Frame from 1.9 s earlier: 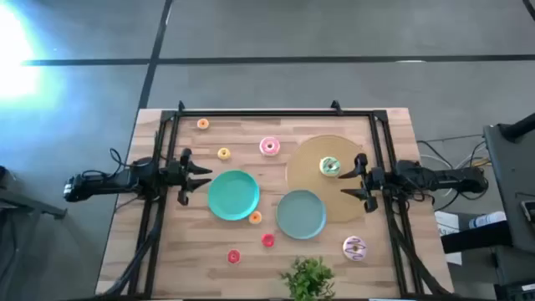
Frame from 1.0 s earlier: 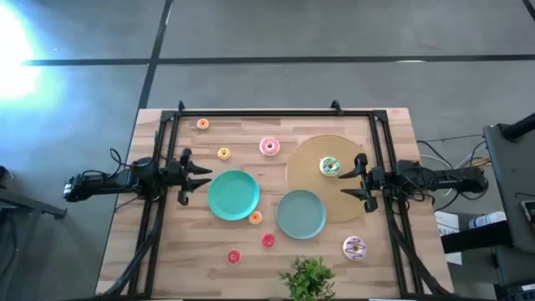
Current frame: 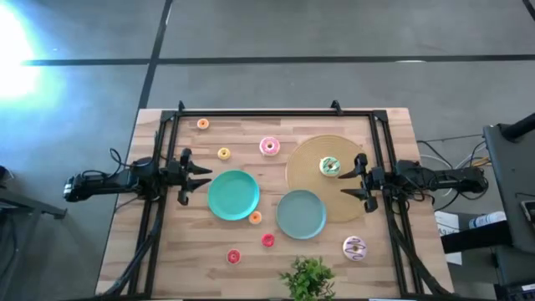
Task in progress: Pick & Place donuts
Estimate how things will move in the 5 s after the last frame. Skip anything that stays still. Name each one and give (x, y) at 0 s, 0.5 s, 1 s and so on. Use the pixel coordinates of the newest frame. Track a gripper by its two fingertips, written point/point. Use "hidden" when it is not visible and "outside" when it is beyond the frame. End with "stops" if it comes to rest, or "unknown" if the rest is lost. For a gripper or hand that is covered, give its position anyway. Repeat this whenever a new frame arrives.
green iced donut: (330, 166) (330, 166) (330, 166) (330, 166) (330, 166) (330, 166) (321, 170) (310, 175) (300, 202) stops
robot's right gripper: (340, 190)/(338, 179) (341, 185)/(337, 183) (338, 182)/(335, 181) (339, 164)/(346, 164) (333, 164)/(343, 162) (329, 167)/(340, 163) (327, 167)/(331, 165) (312, 176)/(312, 176) (302, 205)/(302, 204) (301, 202)/(302, 194) (315, 201)/(315, 189)

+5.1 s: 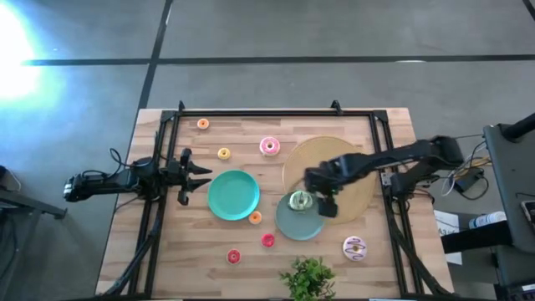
lilac striped donut: (354, 248) (354, 248) (354, 248) (354, 247) (329, 213) (321, 215) (315, 219) (308, 223) stops
robot's left gripper: (211, 173)/(211, 179) (211, 173)/(211, 179) (211, 173)/(211, 179) (211, 173)/(211, 179) (211, 173)/(211, 179) (212, 173)/(211, 179) (212, 173)/(211, 179) (212, 174)/(211, 180) (211, 171)/(210, 177) (204, 151)/(203, 152) (216, 147)/(216, 147)
robot's right gripper: (321, 203)/(321, 192) (356, 235)/(354, 223) (354, 247)/(352, 234) (355, 242)/(355, 239) (332, 212)/(332, 211) (313, 215)/(313, 215) (310, 221)/(311, 214) (316, 223)/(316, 213) (310, 187)/(315, 178) (305, 172)/(312, 166) (308, 171)/(315, 165)

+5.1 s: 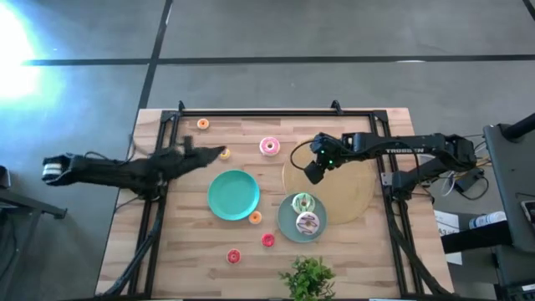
large pink donut: (269, 146) (269, 146) (269, 146) (269, 146) (271, 147) (279, 161) (292, 195) (298, 213) (298, 217) (295, 220) (293, 221)
robot's left gripper: (227, 148)/(228, 148) (252, 134)/(255, 134) (258, 139)/(264, 141) (261, 143)/(267, 145) (263, 145)/(267, 146) (275, 153)/(275, 153) (292, 191)/(292, 191) (300, 207)/(300, 207) (296, 213)/(297, 214) (289, 216)/(291, 218) (286, 214)/(290, 219)
robot's right gripper: (309, 170)/(316, 164) (311, 170)/(318, 163) (312, 168)/(319, 161) (313, 166)/(320, 160) (313, 165)/(320, 158) (313, 165)/(320, 159) (324, 155)/(333, 151) (328, 161)/(335, 154) stops

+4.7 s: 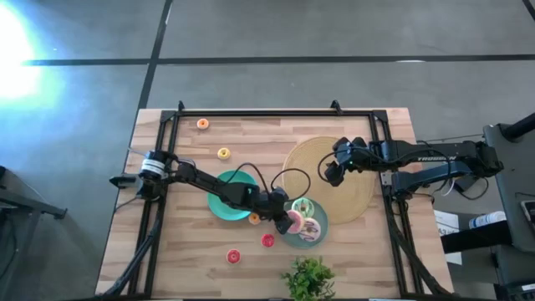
small orange and blue donut: (203, 124) (203, 124) (203, 124) (203, 124) (203, 124) (205, 122) (206, 120) hidden (254, 166) (263, 176) (268, 177)
robot's left gripper: (288, 216)/(292, 220) (279, 206)/(284, 211) (245, 158)/(252, 161) (202, 115)/(209, 116) (196, 121)/(203, 122) (201, 121)/(206, 122) (207, 120)/(207, 120) (225, 124)/(225, 124) (253, 169)/(253, 169) (261, 174)/(261, 174) (266, 176)/(266, 176)
robot's right gripper: (327, 165)/(334, 157) (326, 164)/(333, 157) (326, 165)/(332, 157) (322, 162)/(329, 155) (321, 158)/(329, 153) (320, 158)/(328, 153) (320, 158)/(328, 153) (318, 161)/(325, 156) (296, 178)/(296, 167) (280, 183)/(276, 171) (274, 181)/(268, 170)

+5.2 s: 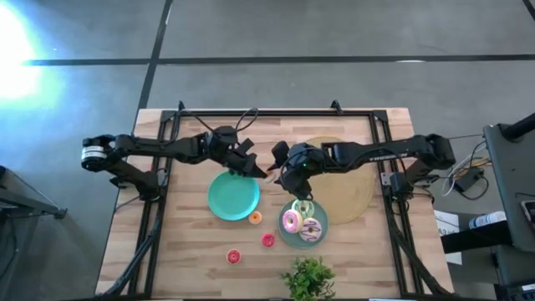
small orange and blue donut: (269, 177) (271, 179) (272, 188) (260, 200) (241, 197) hidden hidden (252, 186) stops
robot's left gripper: (266, 175)/(266, 175) (267, 173)/(267, 173) (265, 170)/(269, 170) (246, 167)/(248, 172) (219, 149)/(221, 155) (209, 147)/(211, 154) (207, 150)/(209, 158) (201, 150)/(206, 155) (216, 137)/(221, 139) (217, 144)/(222, 145) (220, 148)/(225, 149)
robot's right gripper: (275, 182)/(269, 171) (272, 179)/(270, 174) (277, 187)/(277, 187) (262, 201)/(262, 200) (241, 200)/(241, 199) (246, 197)/(249, 194) (249, 181)/(254, 176) (262, 168)/(267, 162) (283, 154)/(287, 148) (290, 155)/(295, 150) (295, 158)/(300, 153)

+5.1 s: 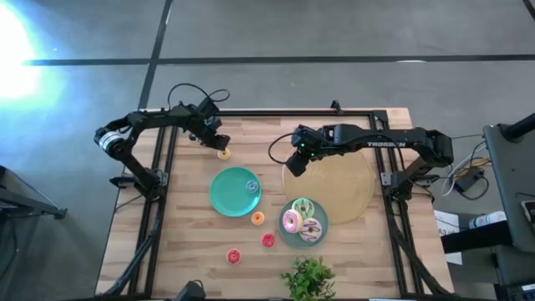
small yellow donut: (224, 154) (226, 154) (231, 164) (237, 176) hidden (238, 179) stops
robot's left gripper: (220, 147)/(225, 149) (221, 154)/(224, 155) (230, 150)/(230, 150) (235, 175)/(235, 175) (239, 177)/(240, 178) (238, 182)/(240, 186) (232, 221)/(231, 226) (237, 245)/(237, 251) (238, 254)/(239, 260) stops
robot's right gripper: (295, 157)/(300, 153) (294, 157)/(298, 152) (294, 157)/(298, 152) (291, 155)/(295, 151) (290, 160)/(294, 156) (290, 161)/(294, 157) (289, 166)/(294, 162) (289, 178)/(293, 171) (289, 182)/(292, 174) (289, 179)/(292, 171) (289, 177)/(293, 169)

